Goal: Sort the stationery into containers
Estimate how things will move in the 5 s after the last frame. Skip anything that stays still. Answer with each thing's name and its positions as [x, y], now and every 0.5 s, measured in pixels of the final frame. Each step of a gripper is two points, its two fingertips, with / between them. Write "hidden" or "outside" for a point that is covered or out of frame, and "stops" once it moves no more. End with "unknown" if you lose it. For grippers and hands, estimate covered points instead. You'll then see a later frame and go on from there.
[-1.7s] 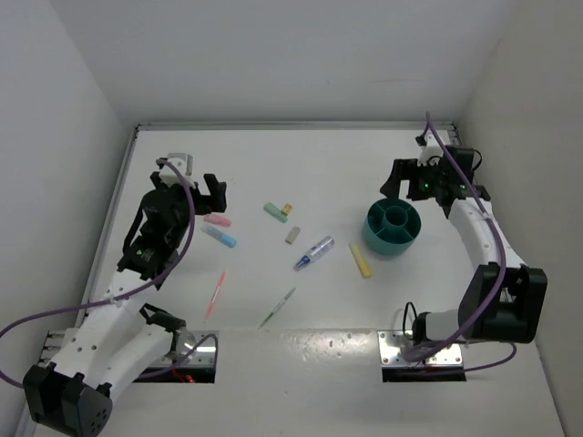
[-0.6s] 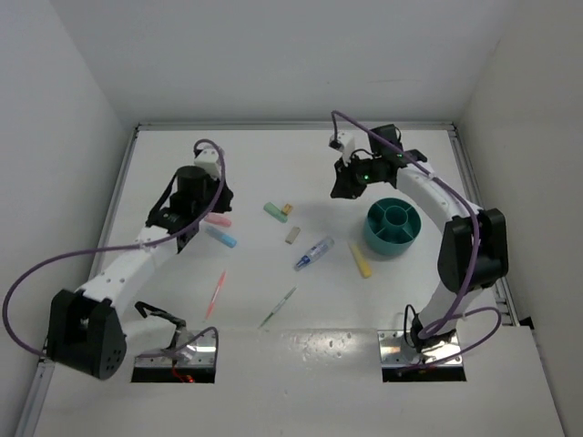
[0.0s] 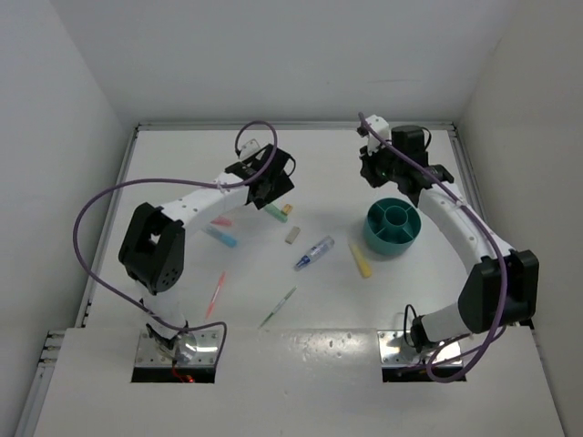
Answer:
clear bottle with blue cap: [315, 252] [315, 252] [315, 252] [314, 253] hidden hidden [376, 185] [377, 187] [377, 189] [376, 194] hidden
robot's left gripper: [270, 200]/[286, 190] [203, 191]/[233, 185] [187, 204]/[217, 199] stops
robot's right gripper: [362, 172]/[363, 171] [336, 250]/[330, 228] [322, 256]/[312, 243] [315, 258]/[309, 252] [304, 213]/[306, 203] [359, 200]/[369, 197] [371, 184]/[381, 183] [373, 186]/[383, 185] [374, 189]/[384, 189] [371, 194]/[381, 193] [365, 196]/[385, 194]

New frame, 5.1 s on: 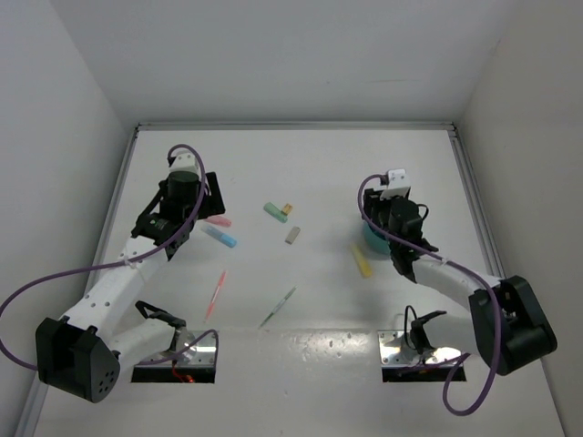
blue highlighter: [220, 237] [220, 237] [220, 237] [220, 237] [220, 237] [219, 237] [257, 212] [334, 196] [391, 181] [402, 191] [400, 198]
robot's left gripper: [189, 202]/[218, 198] [200, 223]/[218, 215] [206, 242]/[214, 235] [211, 237]/[221, 225] [211, 241]/[220, 230] [210, 235]/[215, 230] [239, 199]/[245, 196] [344, 185]/[351, 187] [396, 168]/[402, 171] [404, 186]/[409, 189] [402, 189]/[407, 192]
robot's right gripper: [365, 194]/[386, 192] [354, 180]/[369, 173] [354, 184]/[356, 183] [357, 183]/[359, 182] [361, 181]/[363, 179] [365, 177]/[368, 175] [373, 173]/[378, 170] [444, 160]/[446, 160] [467, 162]/[468, 163] stops

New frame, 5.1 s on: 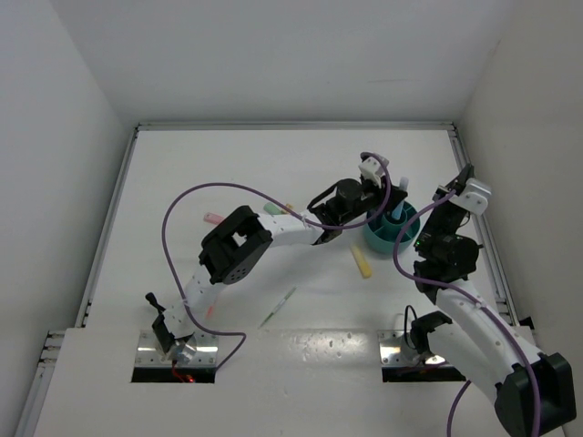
blue highlighter: [400, 198] [397, 219] [393, 225] stops
robot's left gripper: [401, 190]/[407, 193] [398, 193]/[407, 199] [303, 151]/[325, 140] [217, 206]/[220, 202] [250, 213]/[267, 209] [334, 223]/[342, 227] [323, 244]/[344, 243] [352, 254]/[370, 249] [350, 254]/[366, 249] [354, 257]/[369, 253] [351, 260]/[365, 256]
robot's right gripper: [470, 164]/[472, 165] [470, 165]/[473, 166] [440, 157]/[455, 160] [389, 175]/[392, 174] [382, 178]/[404, 169] [384, 178]/[405, 170] [394, 171]/[416, 166] [410, 164]/[428, 162] [411, 165]/[429, 163] [414, 164]/[432, 162] [417, 163]/[435, 162]

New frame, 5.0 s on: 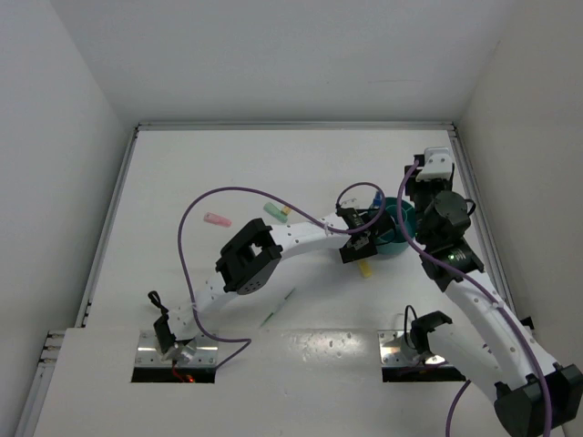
yellow highlighter: [360, 259] [351, 262] [346, 262] hidden [393, 193] [406, 192] [400, 199] [399, 214] [395, 225] [394, 226] hidden
robot's left gripper: [352, 260]/[365, 256] [344, 262]/[354, 260] [341, 258]/[348, 257] [335, 210]/[343, 212] [394, 190]/[401, 194] [403, 190]/[409, 194] [398, 195]/[404, 198] [396, 198]/[406, 202] [395, 187]/[397, 187] [218, 182]/[245, 170] [173, 216]/[202, 201]
robot's right gripper: [417, 163]/[435, 162] [420, 163]/[439, 162] [421, 162]/[440, 162] [425, 163]/[433, 163] [432, 165]/[433, 165] [451, 163]/[453, 164] [455, 164]/[456, 164] [455, 164]/[457, 164] [443, 162]/[465, 166] [362, 172]/[363, 171] [259, 193]/[261, 189]

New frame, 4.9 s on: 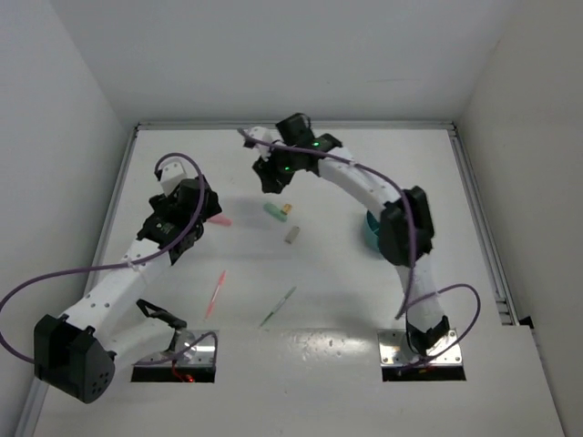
robot's left gripper: [178, 214]/[207, 201] [161, 217]/[188, 199] [161, 217]/[189, 200] [163, 217]/[190, 200] [171, 219]/[199, 203] [175, 220]/[203, 206] stops
robot's right gripper: [266, 189]/[271, 178] [266, 204]/[275, 193] [267, 209]/[276, 198] [272, 207]/[275, 203] [345, 141]/[353, 139] [404, 174]/[412, 174] [408, 182]/[415, 182] [410, 174]/[417, 175] [406, 177]/[412, 177] [400, 184]/[407, 184] [400, 185]/[407, 185]

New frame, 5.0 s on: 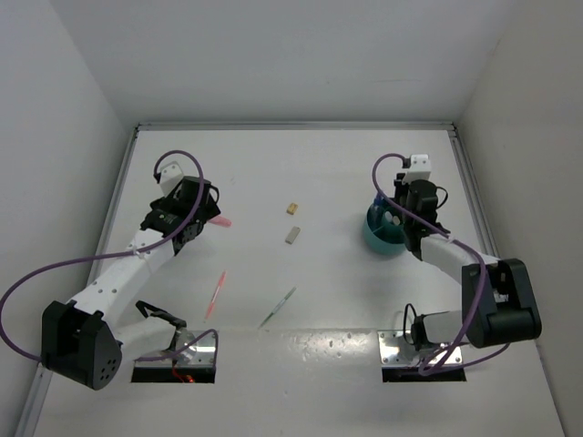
pink highlighter: [218, 219] [218, 219] [218, 219] [218, 219] [218, 219] [218, 219] [218, 219] [221, 215] [243, 192] [354, 168] [399, 173]
robot's left gripper: [179, 221]/[206, 207] [180, 222]/[207, 208] [180, 222]/[207, 208] [192, 231]/[208, 222] [203, 223]/[221, 208] [211, 230]/[224, 215] [207, 227]/[216, 212] [209, 223]/[214, 215] [245, 184]/[251, 180] [371, 150]/[378, 153] [404, 166]/[409, 170]
robot's right gripper: [400, 185]/[407, 185] [397, 193]/[405, 192] [394, 194]/[412, 193] [381, 169]/[403, 160] [368, 187]/[388, 174] [370, 187]/[390, 174] [372, 184]/[393, 171] [376, 182]/[398, 170] [393, 175]/[394, 175] [465, 163]/[472, 164] [507, 178]/[508, 179]

